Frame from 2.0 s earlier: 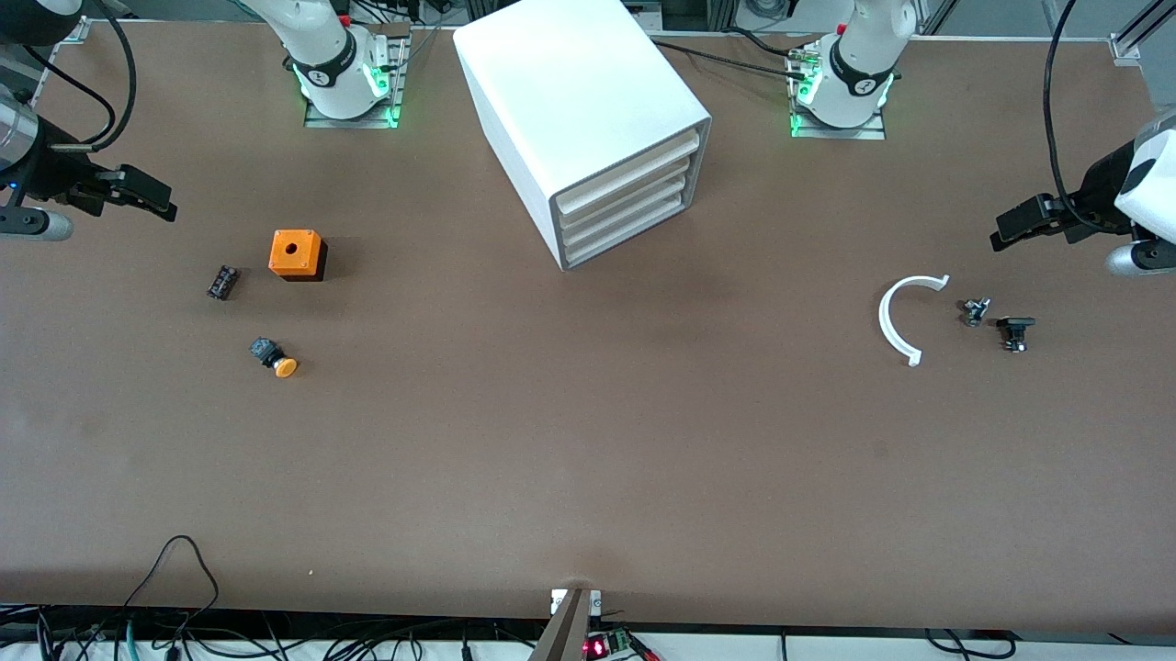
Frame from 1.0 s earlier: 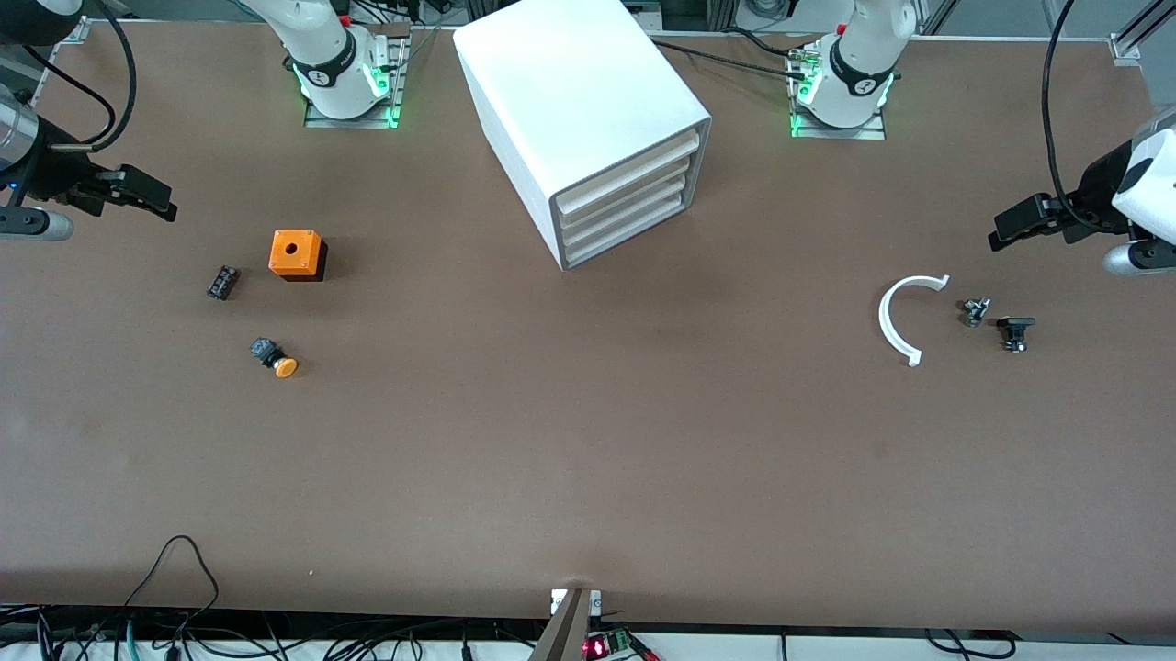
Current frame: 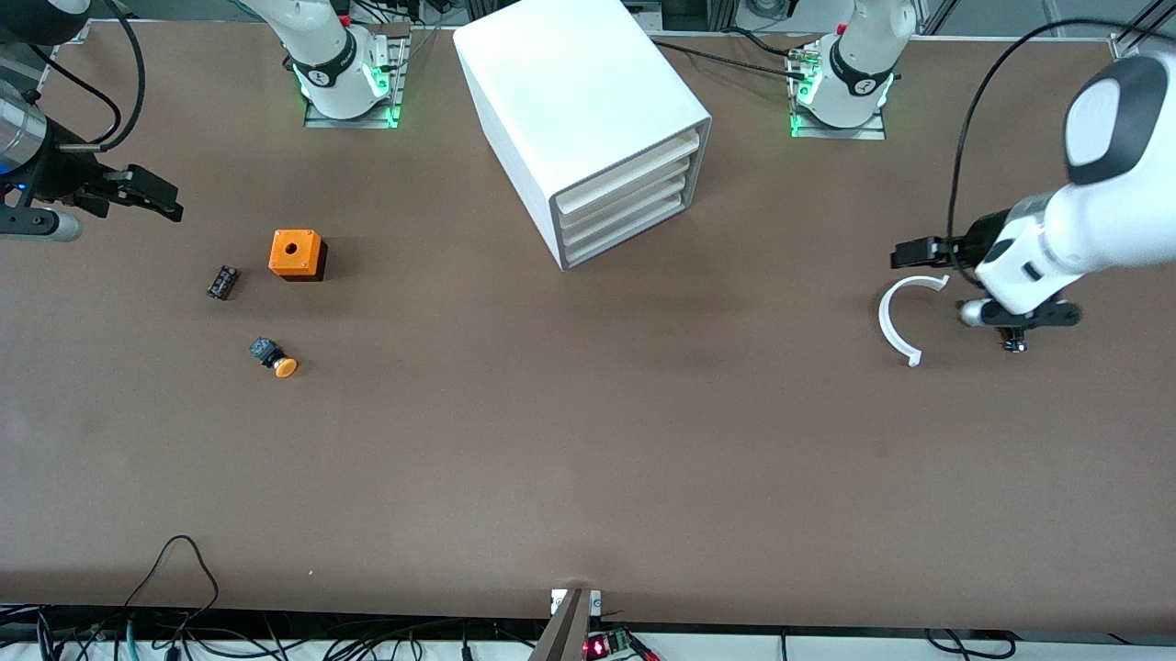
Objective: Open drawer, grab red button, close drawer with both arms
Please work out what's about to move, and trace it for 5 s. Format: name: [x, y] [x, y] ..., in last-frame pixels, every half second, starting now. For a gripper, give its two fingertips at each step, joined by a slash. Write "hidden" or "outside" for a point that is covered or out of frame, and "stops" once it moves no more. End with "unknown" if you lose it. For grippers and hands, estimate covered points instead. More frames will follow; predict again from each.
white drawer: [595, 140] [595, 140] [595, 140] [595, 140] [599, 145] [655, 226] [659, 234] stops
robot's left gripper: [895, 260]/[952, 262] [776, 244]/[815, 247] [685, 202]/[713, 209] [643, 175]/[671, 185] [650, 180]/[660, 184] [715, 256]/[723, 258] [732, 273]/[757, 280] [871, 287]/[908, 299] [1001, 216]/[1076, 225] [991, 218]/[1067, 220] [990, 220]/[1067, 222]
robot's right gripper: [109, 211]/[177, 215] [123, 224]/[190, 227] [192, 271]/[252, 269] [284, 312]/[342, 300] [333, 320]/[391, 300] [446, 316]/[498, 280] [586, 277]/[617, 226] [637, 282]/[646, 231] [633, 283]/[629, 234] [650, 264]/[640, 218] [645, 271]/[637, 225]

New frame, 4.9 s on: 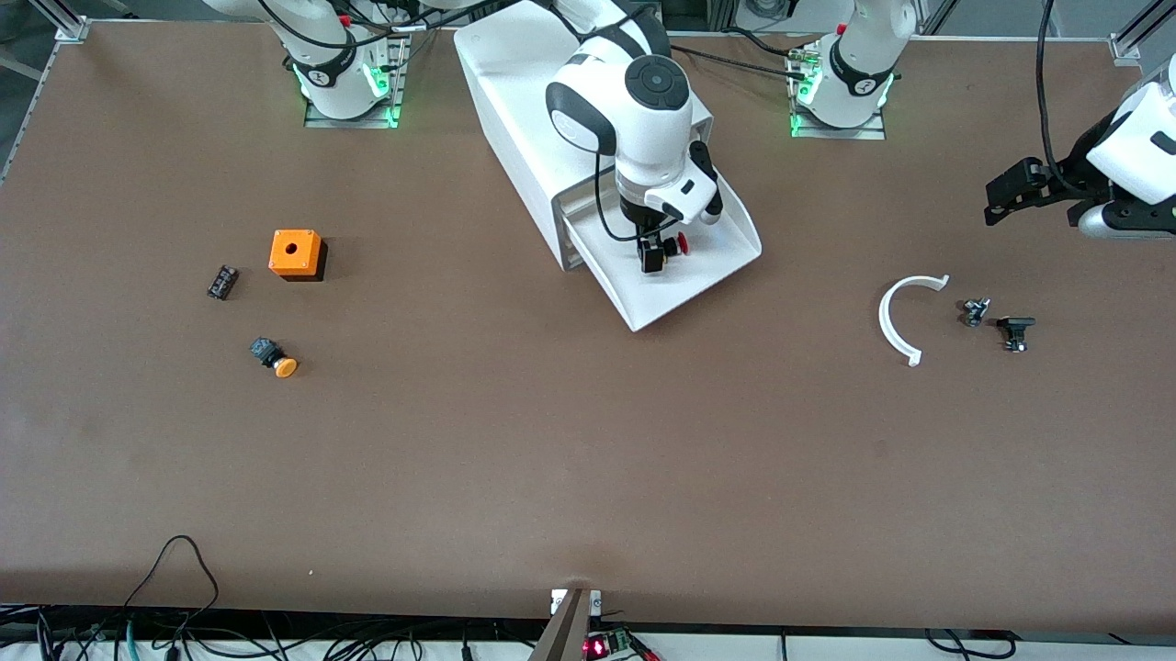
red push button: [661, 244] [661, 244] [663, 242] [663, 253] hidden hidden hidden hidden [371, 356] stops
robot's right gripper: [646, 270]/[637, 224] [648, 267]/[642, 222] [649, 258]/[645, 230] [649, 257]/[647, 237] [629, 290]/[638, 269] [498, 366]/[519, 351] [407, 357]/[431, 353] [371, 346]/[394, 347] [362, 347]/[383, 345] [340, 345]/[381, 343] [323, 335]/[378, 339]

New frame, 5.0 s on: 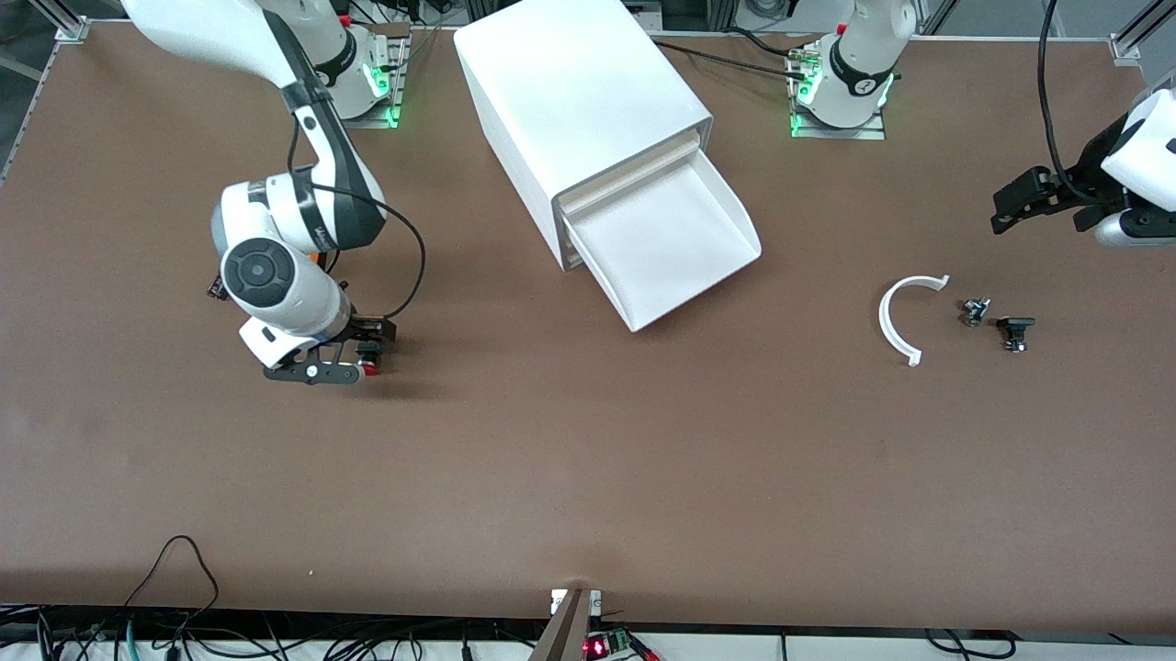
white drawer: [658, 235] [658, 235] [658, 235] [658, 235] [658, 235] [658, 235] [631, 199] [607, 161] [597, 142] stops
robot's left gripper: [997, 227]/[1073, 225] [993, 230]/[1068, 228] [955, 256]/[1016, 256] [814, 304]/[867, 291] [764, 324]/[809, 307] [734, 318]/[777, 302] [677, 269]/[723, 260] [645, 225]/[691, 216] [634, 210]/[680, 202] [673, 243]/[720, 236] [843, 266]/[899, 254]
robot's right gripper: [323, 335]/[377, 339] [278, 317]/[341, 324] [128, 277]/[198, 293] [80, 257]/[154, 261] [98, 228]/[167, 228] stops

